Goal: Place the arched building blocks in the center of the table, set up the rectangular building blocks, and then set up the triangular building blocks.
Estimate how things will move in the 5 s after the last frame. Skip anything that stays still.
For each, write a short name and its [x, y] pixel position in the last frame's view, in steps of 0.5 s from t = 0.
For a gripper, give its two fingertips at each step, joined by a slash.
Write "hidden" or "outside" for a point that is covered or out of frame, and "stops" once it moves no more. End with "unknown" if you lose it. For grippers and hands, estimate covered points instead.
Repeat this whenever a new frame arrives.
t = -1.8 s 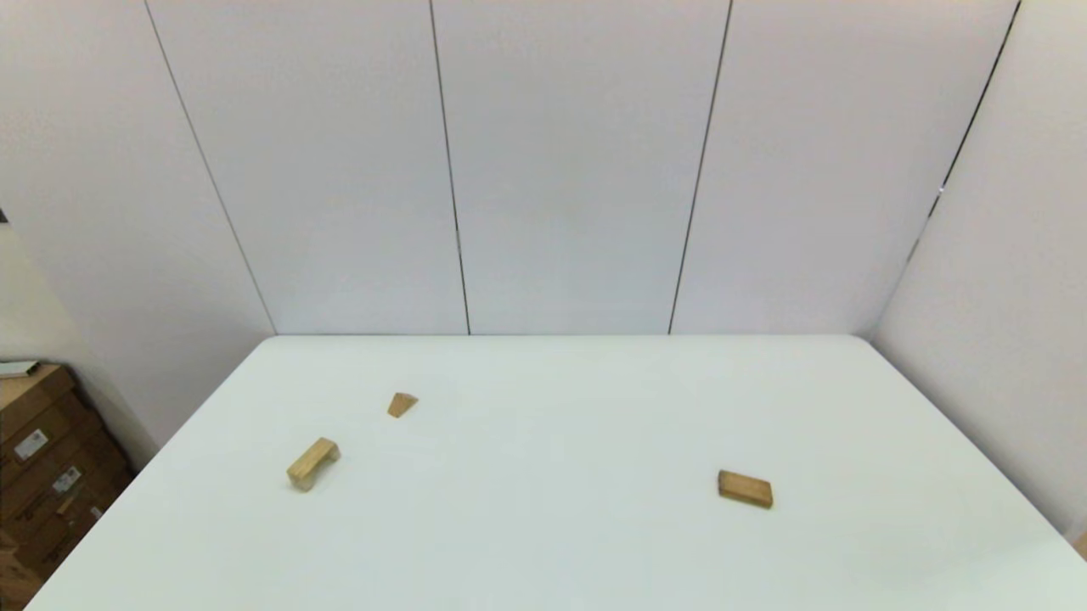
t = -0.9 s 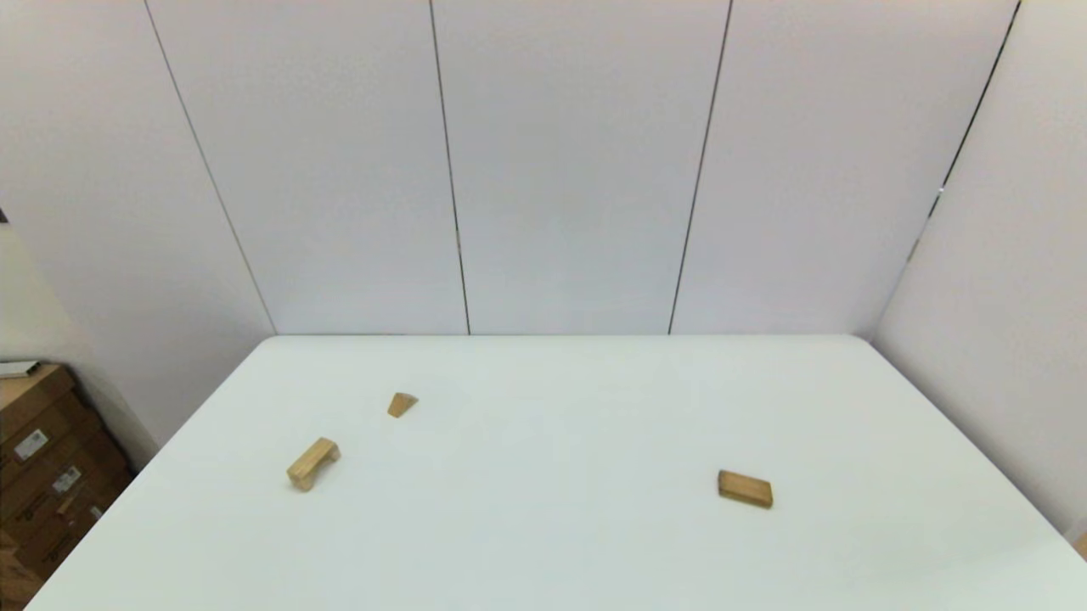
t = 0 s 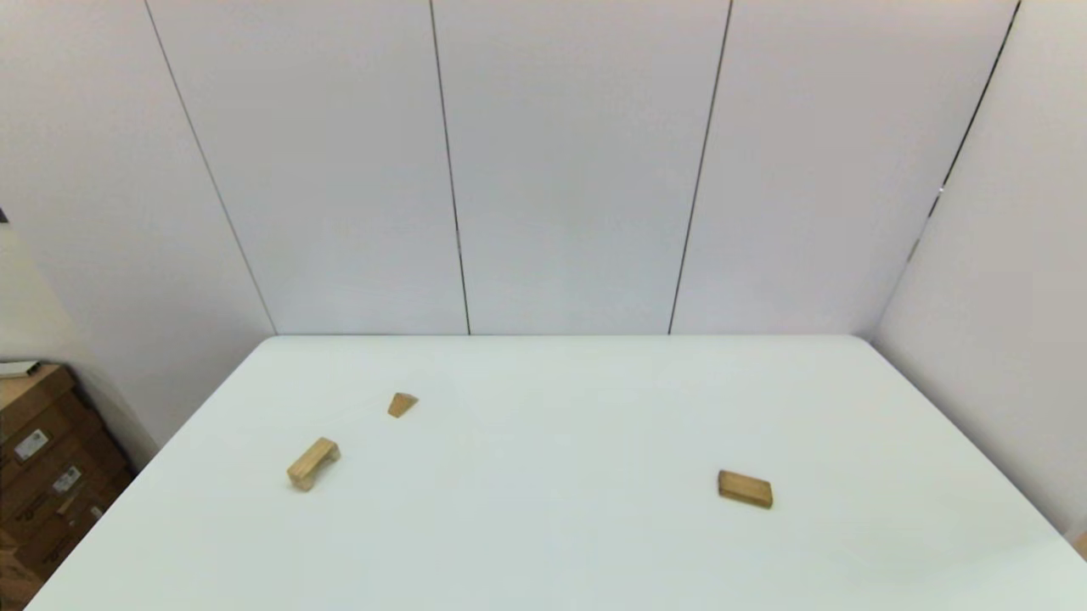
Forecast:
wooden arch block: [313, 463] [313, 463] [313, 463] [313, 463] [313, 463] [313, 463] [313, 463] [311, 463] [308, 463] [312, 461] [375, 456]
robot's left gripper: outside [25, 543]/[142, 563] [166, 490]/[257, 500] [234, 468]/[305, 482] [257, 462]/[322, 473] [272, 463]/[332, 475] [280, 455]/[338, 468] [285, 452]/[336, 464] [304, 459]/[318, 463] [309, 457]/[324, 461] [365, 422]/[379, 429]

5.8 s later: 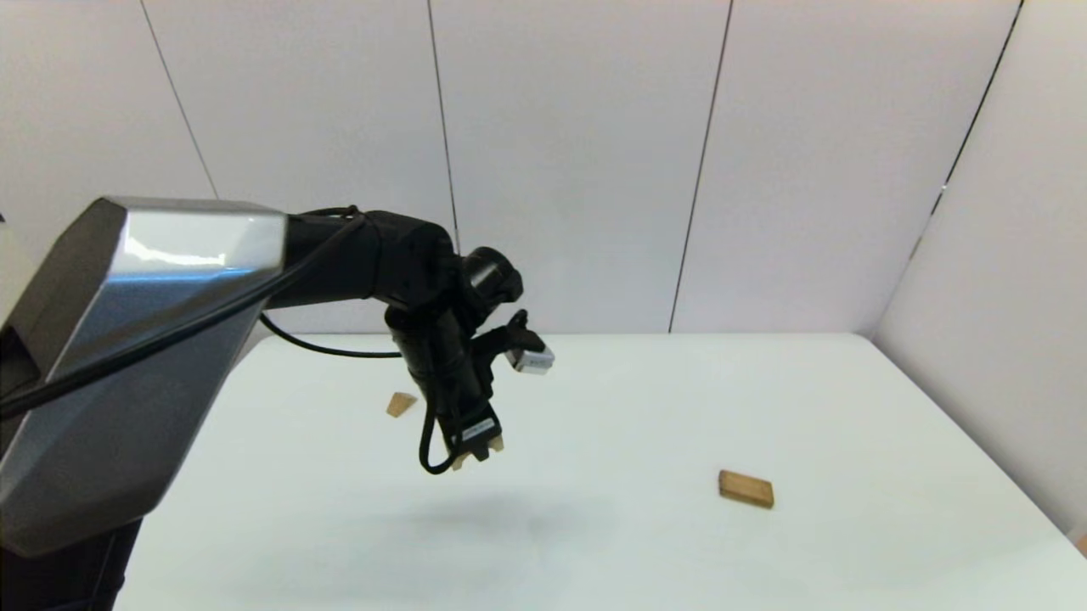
wooden arch block: [476, 446] [532, 484] [564, 498] [573, 504] [570, 504] [560, 504] stops
robot's left gripper: [473, 435]/[481, 452] [534, 478]/[536, 499] [572, 486]/[572, 507] [580, 492]/[580, 513] [577, 493]/[577, 514] [564, 491]/[564, 512] [560, 493]/[560, 514] [558, 493]/[558, 513] [558, 481]/[559, 529] [556, 461]/[558, 524] [535, 425]/[539, 497]

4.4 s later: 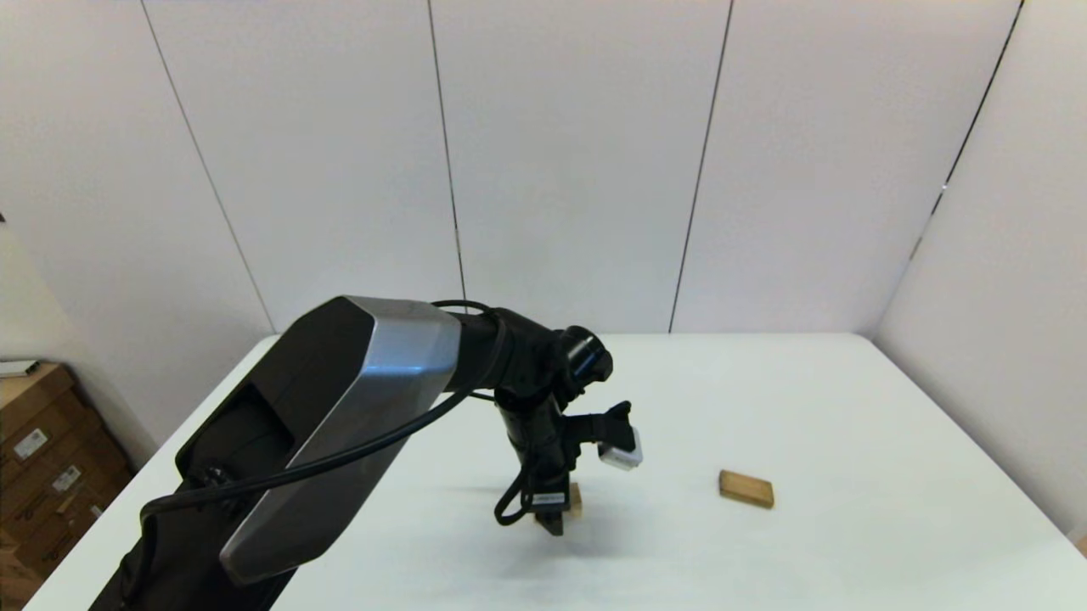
robot's left gripper: [556, 464]/[558, 526] [544, 433]/[548, 502] [478, 380]/[487, 460] [287, 294]/[320, 387] outside/[4, 490] outside outside outside outside outside outside

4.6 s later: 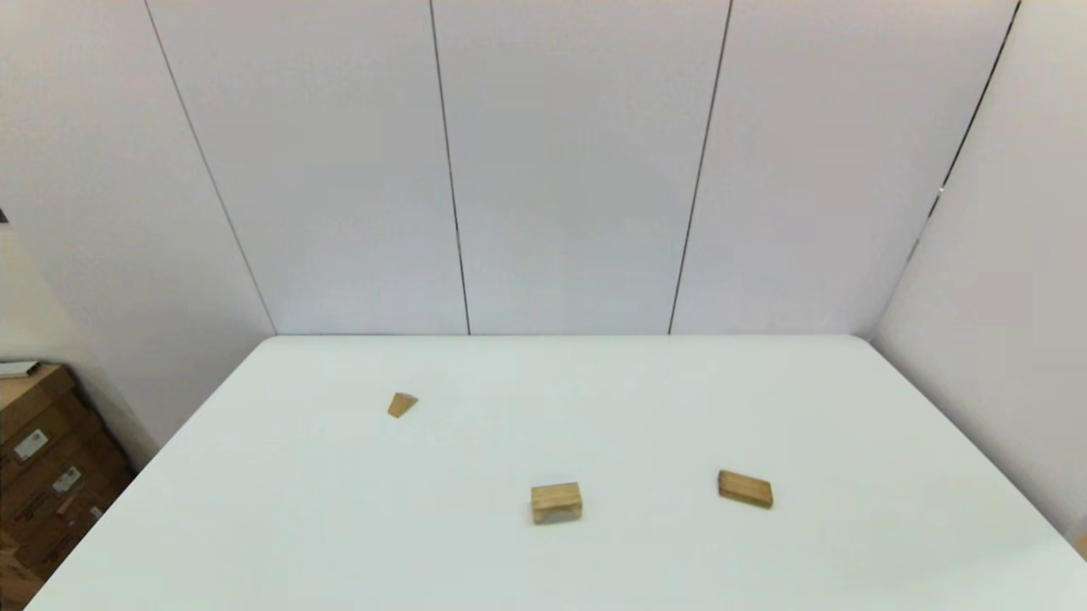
robot's right gripper: outside outside outside outside outside outside outside outside [1000, 604]/outside [936, 570]/[1035, 544] [878, 529]/[964, 507]

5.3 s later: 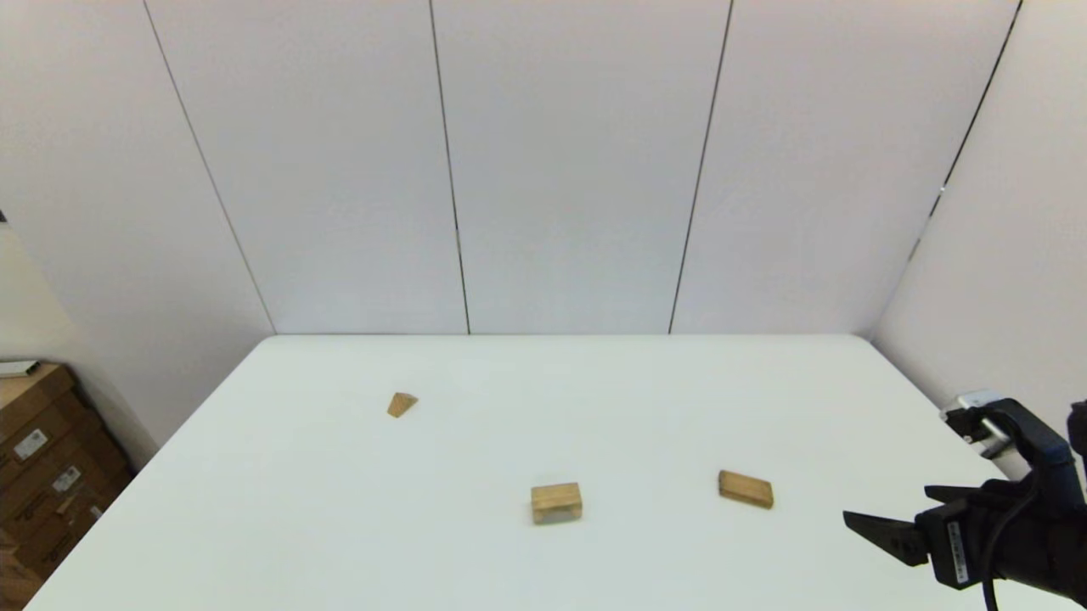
robot's right gripper: [851, 517]/[931, 495] [815, 505]/[885, 484] [801, 505]/[862, 475] [776, 510]/[817, 464] [750, 521]/[767, 461] [746, 521]/[749, 456] [751, 518]/[745, 452] [750, 522]/[744, 457] stops

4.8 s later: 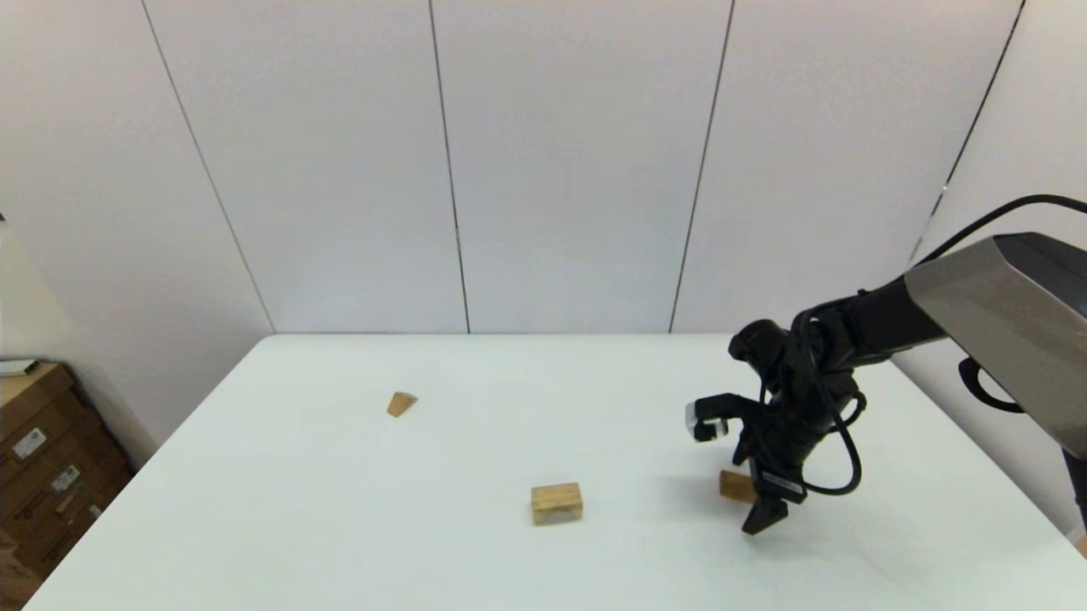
rectangular wooden block: [746, 489] [747, 490] [746, 484] [735, 474] [690, 468] [654, 480] [620, 495] [587, 509] [570, 502] [554, 495] [550, 494]
robot's right gripper: [749, 526]/[742, 463] [748, 512]/[744, 473] [747, 497]/[746, 483] [738, 477]/[737, 463] [692, 472]/[691, 456] [643, 472]/[641, 455] [616, 496]/[613, 479] [587, 514]/[584, 496] [561, 501]/[558, 483] [548, 499]/[545, 481] [549, 501]/[546, 484]

